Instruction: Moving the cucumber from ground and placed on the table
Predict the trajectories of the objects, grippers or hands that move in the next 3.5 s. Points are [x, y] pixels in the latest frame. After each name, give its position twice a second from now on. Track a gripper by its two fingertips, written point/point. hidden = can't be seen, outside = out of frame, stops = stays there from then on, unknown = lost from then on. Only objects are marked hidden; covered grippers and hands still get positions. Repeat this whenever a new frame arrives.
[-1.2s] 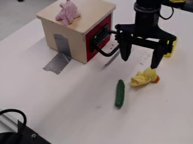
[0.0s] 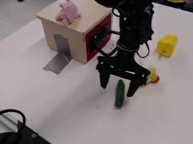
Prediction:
green cucumber: [120, 94] [120, 94] [119, 94] [120, 85] [126, 41] [116, 12] [102, 10] [88, 7]
black robot gripper: [104, 88]/[129, 97] [103, 94]/[127, 103] [106, 98]/[125, 105] [113, 90]/[124, 95] [119, 46]/[131, 50] [109, 17]/[121, 20] [95, 15]/[107, 17] [82, 12]/[93, 14]

